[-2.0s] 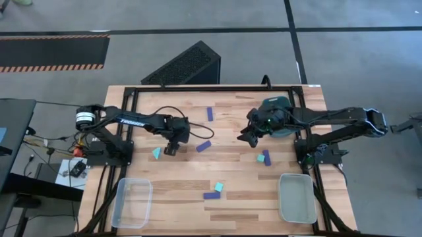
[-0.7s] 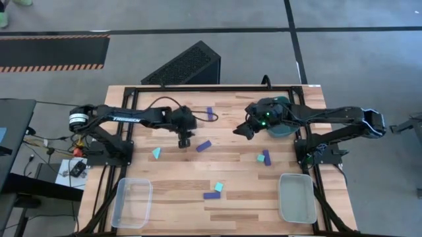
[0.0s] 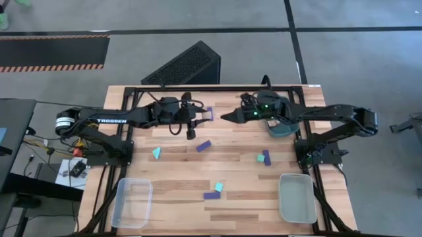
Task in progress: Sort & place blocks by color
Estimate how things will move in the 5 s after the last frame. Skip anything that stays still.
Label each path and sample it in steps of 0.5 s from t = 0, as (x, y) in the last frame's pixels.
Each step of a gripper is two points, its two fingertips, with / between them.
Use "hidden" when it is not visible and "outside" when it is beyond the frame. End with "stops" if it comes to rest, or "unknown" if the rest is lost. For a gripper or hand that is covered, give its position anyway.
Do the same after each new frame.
natural wooden cube: (206, 115) (207, 116) (208, 115) (208, 115) (208, 114) (208, 115) (216, 111) hidden hidden (270, 113) (270, 112)
robot's left gripper: (208, 112)/(208, 118) (208, 113)/(209, 119) (209, 112)/(210, 117) (209, 111)/(210, 116) (208, 110)/(210, 115) (209, 111)/(211, 119) (206, 105)/(209, 114) (194, 108)/(200, 114) (191, 102)/(197, 108) (176, 110)/(183, 115) (160, 139)/(168, 141)
robot's right gripper: (220, 116)/(222, 116) (206, 118)/(209, 118) (205, 116)/(208, 116) (206, 116)/(207, 116) (206, 115)/(208, 115) (207, 115)/(208, 115) (211, 112)/(212, 112) (250, 104)/(253, 104) (275, 116)/(279, 116) (276, 123)/(283, 122) (263, 123)/(271, 120)

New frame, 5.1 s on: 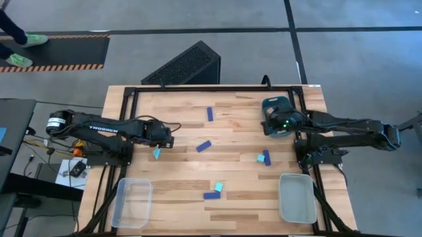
teal triangular block: (156, 153) (156, 153) hidden (179, 142) (183, 141) (190, 139) (195, 137) (198, 135) (200, 132) (200, 130) hidden
robot's left gripper: (157, 141)/(165, 143) (152, 152)/(159, 154) (157, 153)/(160, 154) (173, 142)/(173, 143) (180, 141)/(180, 143) (190, 138)/(190, 140) (197, 134)/(197, 136) (197, 134)/(197, 136) (199, 130)/(199, 132) (199, 127)/(200, 129) (196, 127)/(197, 129)
robot's right gripper: (260, 123)/(267, 120) (248, 130)/(254, 124) (245, 136)/(251, 132) (236, 123)/(241, 123) (216, 128)/(222, 129) (207, 131)/(213, 130) (201, 132)/(206, 131) (200, 133)/(204, 131) (201, 132)/(207, 129) (199, 127)/(206, 125) (192, 129)/(199, 127)

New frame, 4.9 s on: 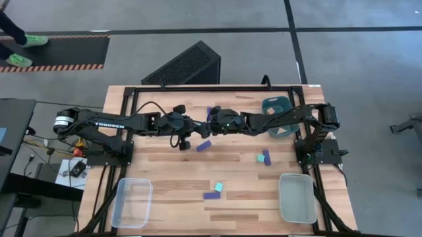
robot's left gripper: (197, 126)/(197, 128) (196, 127)/(197, 129) (196, 125)/(197, 129) (197, 125)/(198, 133) (201, 119)/(203, 127) (201, 117)/(202, 125) (200, 117)/(202, 125) (200, 110)/(202, 118) stops
robot's right gripper: (192, 129)/(199, 127) (194, 129)/(198, 128) (200, 129)/(204, 128) (235, 134)/(240, 132) (250, 147)/(255, 146) (258, 157)/(264, 155) (267, 165)/(272, 162) (270, 165)/(275, 163) (272, 167)/(278, 164) (275, 170)/(280, 167) (279, 177)/(285, 175)

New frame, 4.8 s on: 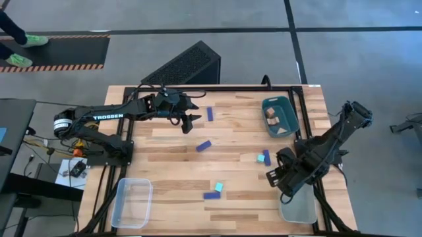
robot's left gripper: (198, 108)/(201, 115) (198, 108)/(201, 115) (198, 109)/(200, 116) (196, 111)/(198, 118) (196, 112)/(198, 119) (196, 112)/(198, 119) (193, 111)/(195, 118) (188, 108)/(191, 115) (187, 106)/(191, 113) (189, 104)/(193, 110) (192, 102)/(195, 108)
robot's right gripper: (277, 174)/(283, 172) (277, 184)/(283, 182) (277, 186)/(283, 184) (278, 192)/(284, 190) (275, 200)/(280, 198) (271, 197)/(277, 194) (270, 190)/(275, 186) (273, 182)/(277, 178) (300, 200)/(304, 195) (299, 206)/(304, 201) (292, 205)/(300, 198)

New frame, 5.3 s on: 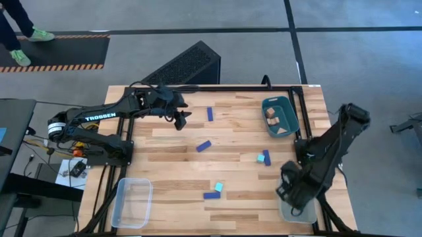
teal cube: (260, 158) hidden hidden hidden hidden (260, 158) hidden hidden hidden (203, 142) (203, 143)
robot's left gripper: (188, 106)/(191, 112) (176, 102)/(180, 107) (168, 109)/(172, 115) (158, 112)/(163, 118) (179, 127)/(180, 132) (175, 131)/(177, 137) (172, 132)/(172, 138) (171, 131)/(172, 137) (180, 132)/(179, 138) (195, 136)/(191, 150) (208, 139)/(206, 153)
robot's right gripper: (286, 186)/(295, 180) (259, 153)/(266, 147) (255, 156)/(262, 150) (250, 158)/(257, 151) (249, 163)/(257, 159) (259, 162)/(269, 160) (255, 159)/(265, 159) (250, 162)/(258, 162) (230, 156)/(235, 156) (201, 145)/(205, 144) (198, 152)/(201, 150)

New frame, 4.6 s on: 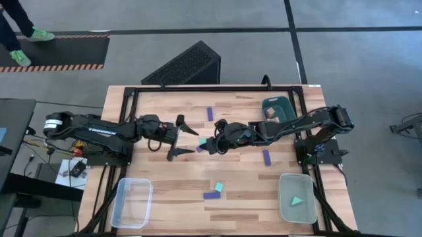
teal cube: (203, 142) (203, 143) (203, 144) (203, 144) (205, 144) hidden hidden hidden hidden (289, 194) (289, 194)
robot's left gripper: (198, 135)/(195, 151) (209, 140)/(207, 152) (207, 137)/(206, 143) (208, 141)/(209, 147) (211, 142)/(211, 149) (211, 143)/(211, 150) (201, 142)/(202, 155) (201, 139)/(203, 152) (201, 137)/(203, 148) (197, 107)/(198, 118) (175, 96)/(173, 108)
robot's right gripper: (200, 147)/(203, 146) (198, 151)/(200, 149) (199, 152)/(203, 148) (208, 146)/(212, 142) (200, 147)/(204, 144) (204, 146)/(207, 145) (266, 165)/(270, 162) (289, 200)/(294, 197) (283, 198)/(294, 194) (247, 180)/(256, 177) (224, 179)/(233, 178)

